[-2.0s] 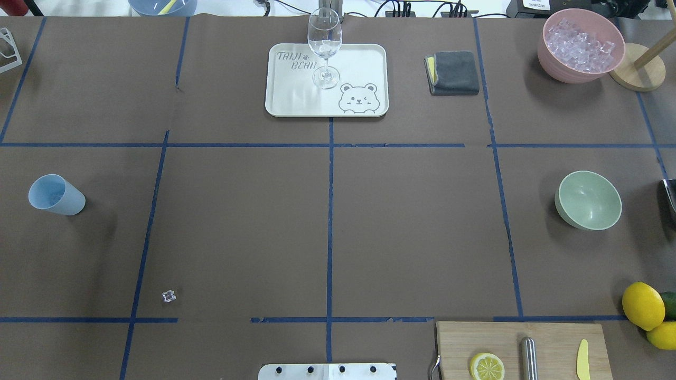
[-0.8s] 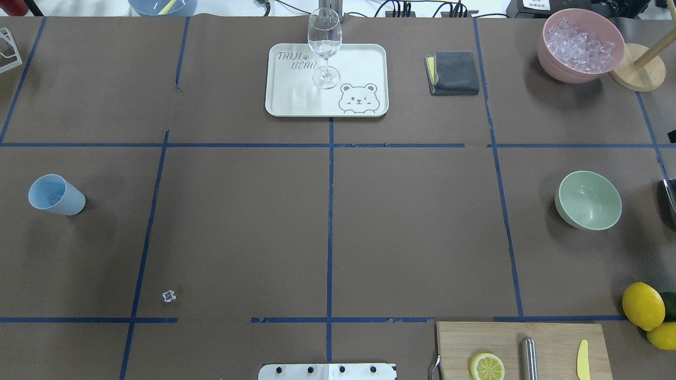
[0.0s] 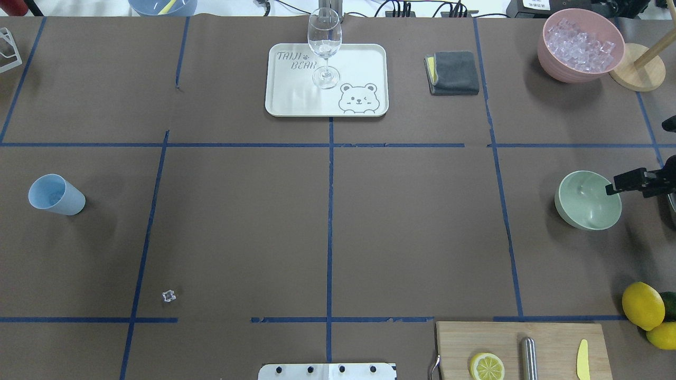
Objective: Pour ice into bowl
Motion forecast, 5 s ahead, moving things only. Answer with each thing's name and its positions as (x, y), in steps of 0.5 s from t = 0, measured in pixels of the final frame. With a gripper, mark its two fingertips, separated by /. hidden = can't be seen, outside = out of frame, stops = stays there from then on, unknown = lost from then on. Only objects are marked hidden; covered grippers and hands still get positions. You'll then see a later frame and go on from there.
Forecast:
green bowl: (588, 201) (587, 200) (581, 199) (570, 191) (490, 171) (363, 174) (275, 189) (249, 197) (246, 202) stops
robot's left gripper: outside outside outside outside outside outside outside/(32, 152) (3, 169)/(45, 174) (17, 200)/(59, 203) (17, 213)/(60, 215) (27, 215)/(68, 215)
robot's right gripper: (609, 190)/(643, 193) (596, 202)/(628, 204) (597, 200)/(602, 200) (587, 193)/(589, 193) (506, 178)/(507, 179) (388, 184)/(390, 185) (302, 202)/(304, 203) (275, 207)/(277, 208) (268, 207)/(278, 210) (245, 197)/(283, 209) (252, 189)/(294, 201)

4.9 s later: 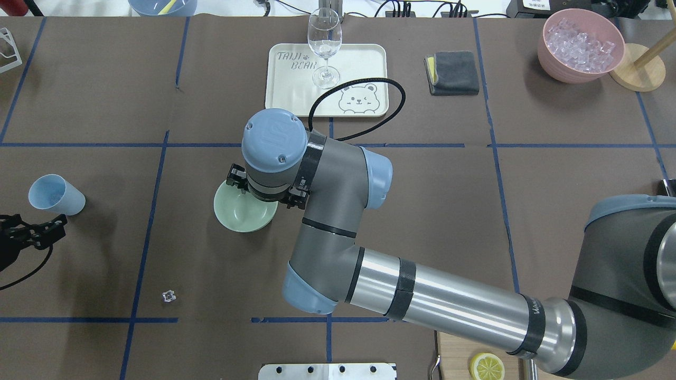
light blue cup: (56, 195) (56, 195) (56, 195) (56, 195) (56, 194) (56, 185) (57, 176) (80, 160) (127, 146) (149, 140) (158, 154)
robot's left gripper: (23, 216)/(65, 217) (39, 206)/(80, 206) (36, 201)/(78, 201) (43, 198)/(84, 198) (45, 198)/(86, 198) (47, 194)/(84, 194) (50, 181)/(80, 181) (73, 162)/(104, 166) (133, 144)/(164, 151) (139, 136)/(171, 147) (137, 141)/(167, 157)
robot's right gripper: (248, 190)/(288, 203) (272, 184)/(316, 192) (279, 174)/(323, 183) (281, 172)/(325, 180) (282, 171)/(326, 180) (283, 170)/(327, 179) (315, 178)/(360, 186) (356, 188)/(400, 195) (373, 184)/(416, 192) (374, 179)/(417, 188) (372, 178)/(415, 187)

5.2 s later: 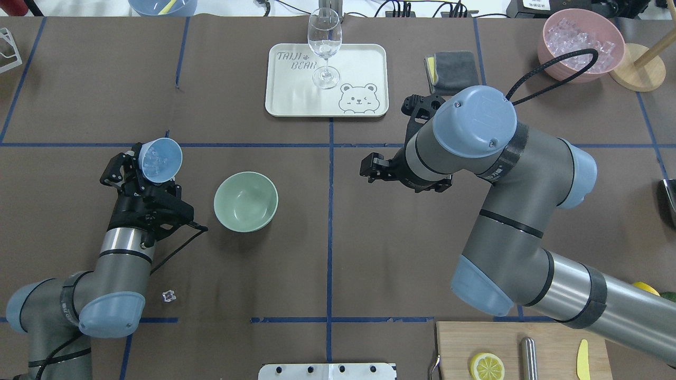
light blue cup: (161, 159) (184, 168) (194, 169) (191, 167) (188, 166) (185, 164) (184, 162) (182, 161) (173, 164) (155, 173) (124, 185)
clear ice cubes: (158, 161) hidden hidden hidden hidden (233, 195) (251, 205) stops
robot's left gripper: (140, 145)/(168, 162) (169, 150)/(188, 169) (186, 150)/(195, 169) (187, 148)/(186, 166) (185, 147)/(182, 164) (183, 145)/(177, 161) (183, 145)/(177, 161) (182, 141)/(177, 158) (170, 139)/(170, 158) (161, 152)/(160, 174) (122, 163)/(137, 189)
robot's right gripper: (372, 178)/(414, 187) (371, 179)/(414, 188) (371, 178)/(413, 187) (370, 178)/(413, 187) (366, 176)/(409, 186) (366, 176)/(409, 186) (366, 176)/(409, 186) (365, 175)/(408, 185) (360, 173)/(403, 184) (357, 173)/(401, 184) (353, 173)/(396, 185)

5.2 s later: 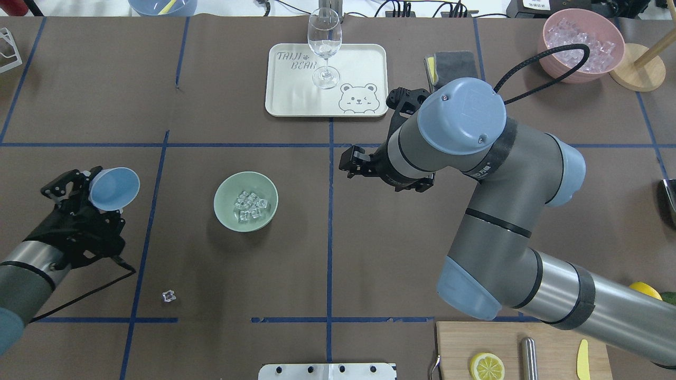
light blue cup: (114, 189) (55, 186) (42, 184) (45, 188) (48, 193) (51, 197) (52, 199) stops
robot's left gripper: (101, 168)/(123, 193) (48, 171)/(81, 191) (39, 176)/(73, 188) (37, 187)/(68, 193) (48, 193)/(78, 197) (49, 195)/(78, 198) (45, 195)/(75, 199) (39, 199)/(79, 204) (31, 199)/(72, 206) (18, 187)/(61, 195) (4, 168)/(49, 177)
robot's right gripper: (351, 174)/(395, 186) (346, 178)/(390, 191) (344, 180)/(388, 193) (341, 180)/(385, 193) (331, 185)/(375, 199) (328, 188)/(372, 202) (322, 191)/(366, 205) (298, 191)/(341, 205) (275, 188)/(316, 201) (266, 188)/(306, 201) (263, 199)/(300, 210)

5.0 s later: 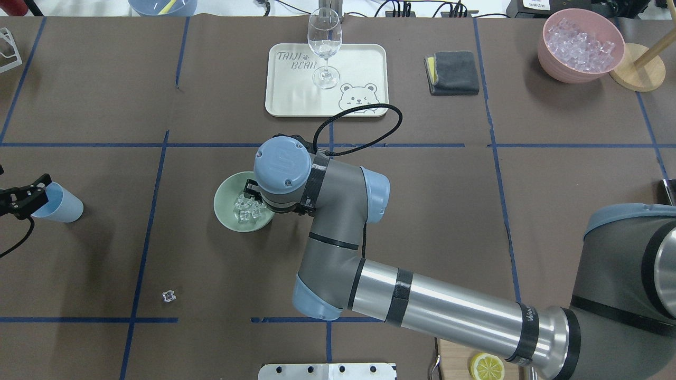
green bowl: (246, 202) (246, 200) (251, 187) (356, 178) (461, 169) (545, 166) (568, 179) (578, 185) stops
clear ice cubes: (250, 206) (250, 204) (256, 194) (355, 186) (454, 178) (533, 175) (555, 186) (564, 191) stops
robot's left gripper: (4, 167)/(48, 176) outside/(30, 160) (2, 112)/(47, 125) (35, 77)/(82, 91) (49, 59)/(99, 75) (49, 59)/(99, 75) (49, 60)/(99, 75) (45, 64)/(94, 80) outside/(40, 87) outside outside
robot's right gripper: (263, 200)/(300, 210) (276, 207)/(285, 209) (281, 194)/(283, 194) (367, 155)/(369, 156) (479, 151)/(480, 151) (577, 174)/(579, 174) (599, 184)/(602, 185) (617, 174)/(649, 175) outside outside outside

